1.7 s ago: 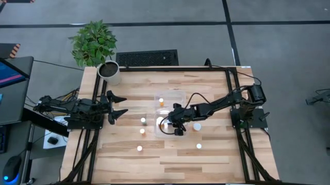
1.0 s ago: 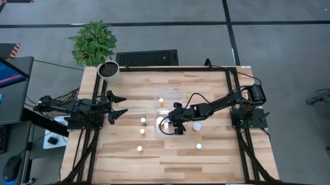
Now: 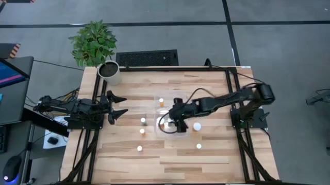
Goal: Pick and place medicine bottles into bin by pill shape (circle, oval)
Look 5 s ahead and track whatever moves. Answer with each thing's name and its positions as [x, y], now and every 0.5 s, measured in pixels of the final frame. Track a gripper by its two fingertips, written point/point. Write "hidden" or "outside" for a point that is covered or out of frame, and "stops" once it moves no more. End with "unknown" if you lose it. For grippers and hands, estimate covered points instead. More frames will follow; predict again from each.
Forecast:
robot's left gripper: [127, 100]/[128, 110] [129, 103]/[131, 112] [137, 109]/[139, 118] [135, 107]/[136, 118] [129, 103]/[130, 114] [126, 102]/[126, 113] stops
robot's right gripper: [170, 123]/[169, 114] [184, 120]/[183, 110] [183, 120]/[183, 109] [157, 120]/[157, 110] [141, 122]/[140, 112] [141, 125]/[140, 116] [142, 124]/[142, 115] [142, 124]/[141, 116] [142, 124]/[142, 117] stops

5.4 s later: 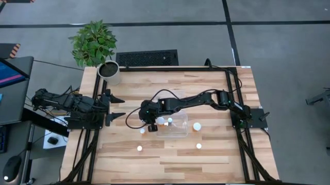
green medicine bottle with white cap: [144, 121] hidden [147, 126] [151, 127] [149, 129] stops
robot's left gripper: [125, 102]/[126, 113] [125, 102]/[126, 113] [125, 102]/[126, 113] [131, 106]/[132, 116] [143, 112]/[143, 122] [145, 118]/[142, 127] [146, 120]/[143, 129] [149, 123]/[145, 131] [148, 124]/[145, 132] [149, 124]/[146, 131] [148, 125]/[147, 128]
robot's right gripper: [143, 122]/[143, 118] [145, 120]/[144, 116] [150, 127]/[148, 119] [163, 123]/[161, 115] [175, 118]/[174, 108] [177, 125]/[175, 117] stops

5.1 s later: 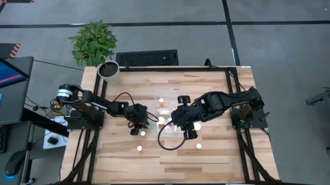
green medicine bottle with white cap: [148, 127] [148, 127] [144, 117] [140, 107] [137, 104] [140, 105] stops
robot's left gripper: [148, 126]/[147, 128] [147, 126]/[147, 129] [141, 121]/[140, 124] [139, 106]/[139, 109] [135, 102]/[135, 106] [140, 104]/[140, 108] stops
robot's right gripper: [178, 125]/[176, 116] [178, 125]/[176, 116] [177, 124]/[175, 115] [171, 110]/[169, 101] [159, 111]/[158, 102] [151, 110]/[150, 101] [147, 112]/[145, 99] [144, 111]/[142, 99] [144, 111]/[142, 101] [143, 109]/[142, 103] [143, 109]/[142, 104]

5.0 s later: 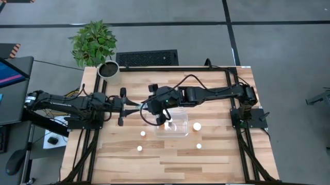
green medicine bottle with white cap: [141, 106] hidden hidden hidden hidden hidden hidden hidden [169, 102] stops
robot's left gripper: [140, 105]/[140, 110] [140, 105]/[139, 114] [139, 105]/[139, 114] [139, 105]/[139, 114] [139, 106]/[138, 115] [139, 106]/[138, 115] [139, 106]/[138, 115] [138, 106]/[138, 115] [138, 114]/[137, 122] [140, 124]/[140, 132] [143, 126]/[142, 135]
robot's right gripper: [143, 109]/[142, 104] [159, 104]/[158, 99] [173, 95]/[174, 91] [170, 102]/[170, 98] [168, 100]/[168, 97] [169, 103]/[169, 99] [169, 103]/[169, 99] [169, 105]/[169, 98] [172, 101]/[172, 93] [180, 107]/[179, 98] [178, 115]/[178, 106]

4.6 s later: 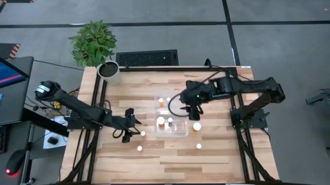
small orange medicine bottle with white cap: [143, 135] [143, 135] [143, 135] hidden hidden hidden hidden hidden hidden [178, 116] [178, 118]
robot's left gripper: [142, 124]/[141, 133] [142, 125]/[141, 134] [132, 120]/[132, 129] stops
robot's right gripper: [180, 109]/[180, 101] [173, 118]/[172, 109] [148, 133]/[146, 124] [141, 137]/[138, 130] [143, 138]/[141, 131] [143, 138]/[141, 131] [143, 136]/[141, 131] [143, 135]/[142, 131] [149, 124]/[148, 120] [180, 115]/[181, 110] [178, 118]/[179, 114]

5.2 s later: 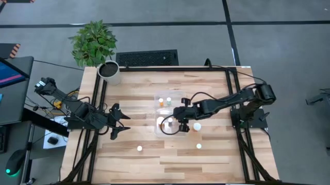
robot's right gripper: [176, 118]/[177, 114] [176, 121]/[176, 117] [176, 121]/[176, 117] [176, 122]/[176, 118] [176, 121]/[176, 117] [176, 121]/[177, 117] [176, 122]/[177, 118] [176, 125]/[177, 118] [177, 123]/[179, 115] [196, 121]/[198, 114] [202, 145]/[204, 137]

